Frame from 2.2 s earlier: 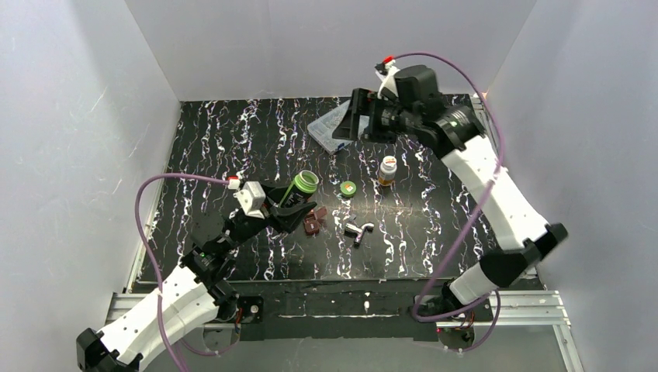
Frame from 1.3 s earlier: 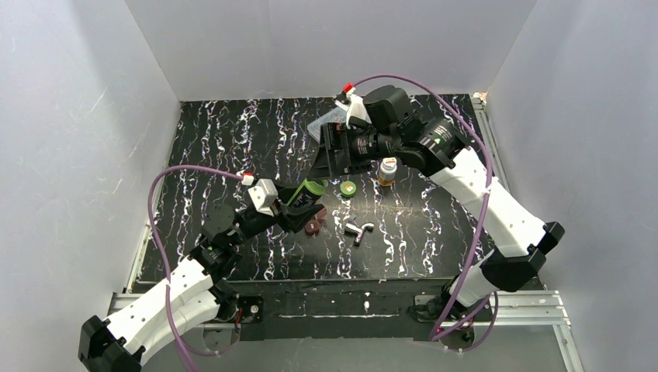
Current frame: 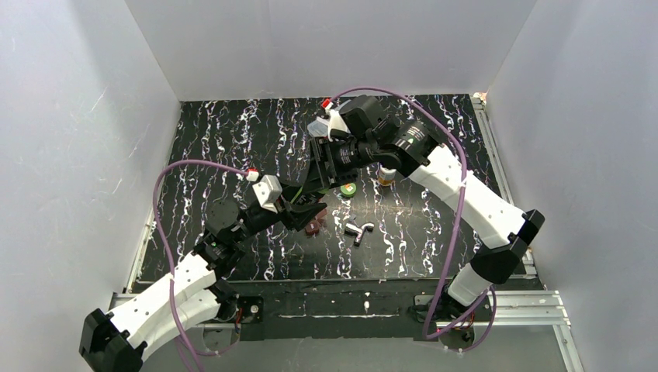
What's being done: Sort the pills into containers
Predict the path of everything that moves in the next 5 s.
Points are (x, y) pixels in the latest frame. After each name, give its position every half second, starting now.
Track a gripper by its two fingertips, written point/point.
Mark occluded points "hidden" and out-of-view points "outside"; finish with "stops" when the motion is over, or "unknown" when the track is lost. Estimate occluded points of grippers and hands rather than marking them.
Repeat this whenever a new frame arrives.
green pill bottle with black label: (305, 196) (306, 196) (306, 197) (303, 199) (300, 201) (297, 203) (295, 209) (293, 215) (293, 219) (297, 218) (302, 217)
left gripper: (303, 186)/(327, 206) (307, 183)/(329, 205) (308, 182)/(328, 204) (301, 188)/(321, 207) (295, 193)/(313, 209) (289, 199)/(306, 212) (289, 203)/(304, 218) (289, 207)/(301, 224) (290, 209)/(302, 228) (294, 209)/(306, 227) (297, 209)/(311, 226)
right gripper: (303, 186)/(318, 193) (305, 189)/(319, 197) (310, 189)/(324, 197) (320, 181)/(334, 188) (329, 172)/(344, 178) (336, 169)/(350, 174) (331, 186)/(344, 190) (327, 203)/(337, 207) (323, 212)/(332, 216) stops

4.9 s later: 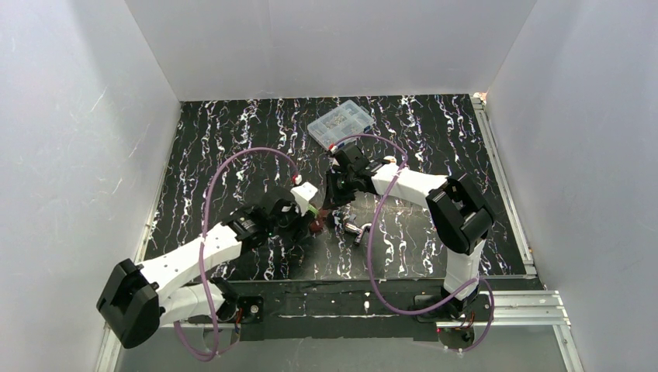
right gripper: (323, 210)/(332, 213) (326, 206)/(335, 209) (327, 205)/(336, 207) (328, 203)/(337, 206) (329, 202)/(337, 204) stops

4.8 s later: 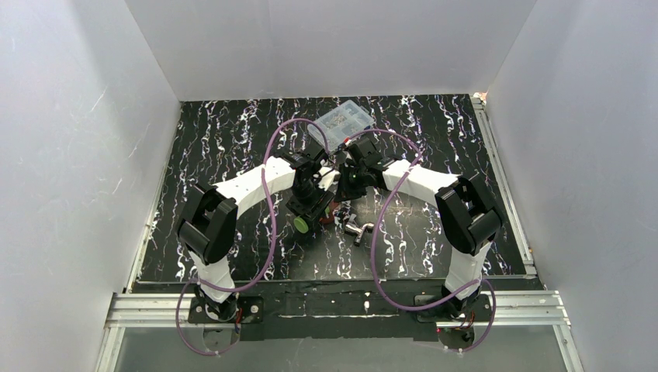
right gripper: (333, 200)/(341, 202) (332, 200)/(340, 202) (332, 200)/(340, 203) (333, 200)/(341, 203) (333, 198)/(342, 201) (335, 195)/(345, 199) (339, 191)/(351, 195) (343, 188)/(356, 192) stops

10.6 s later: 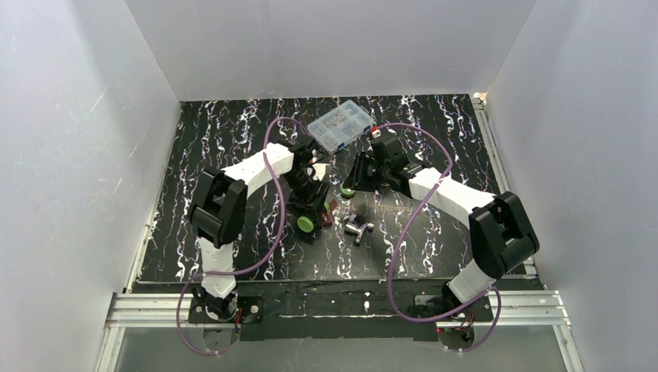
green pill bottle with black label: (314, 212) (314, 211) (313, 209) (313, 209) (310, 211) (309, 207) (307, 201) (301, 194) (291, 186) (288, 182) (287, 181)
left gripper: (300, 209)/(322, 219) (300, 207)/(320, 220) (299, 204)/(319, 219) (301, 203)/(320, 219) (298, 206)/(318, 220) (296, 203)/(317, 217) (297, 199)/(315, 213) (292, 194)/(311, 206) (283, 187)/(304, 197) (279, 184)/(300, 193) (279, 183)/(299, 192)
right gripper: (344, 185)/(358, 190) (344, 187)/(358, 192) (344, 186)/(358, 191) (344, 186)/(358, 191) (344, 186)/(358, 191) (344, 186)/(358, 191) (340, 178)/(356, 181) (335, 174)/(354, 175) (331, 177)/(356, 178) (333, 182)/(359, 184) (336, 193)/(362, 195)

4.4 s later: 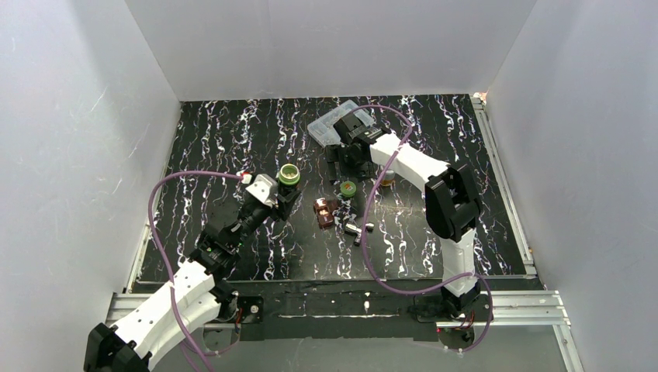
green pill bottle with black label: (288, 182) (287, 181) (287, 181) (287, 181) (287, 181) (288, 182) (297, 176) (312, 191) (321, 208) (325, 220) (326, 232)
green bottle cap: (349, 189) (349, 189) (349, 189) (348, 189) (347, 189) (347, 189) (344, 150) (334, 176) (334, 199) (338, 213) (338, 226)
left gripper: (280, 184)/(300, 193) (279, 183)/(299, 192) (279, 183)/(299, 192) (279, 183)/(299, 192) (279, 183)/(299, 192) (279, 183)/(300, 193) (288, 176)/(313, 187) (306, 185)/(327, 206) (317, 197)/(335, 223) (321, 208)/(336, 237) (322, 220)/(333, 250)
right gripper: (332, 180)/(359, 182) (336, 193)/(362, 195) (337, 195)/(360, 196) (338, 193)/(358, 194) (337, 191)/(356, 192) (337, 191)/(356, 192) (334, 150)/(353, 150) (330, 173)/(340, 182) (331, 193)/(339, 207) (335, 207)/(343, 220) (334, 220)/(342, 233)

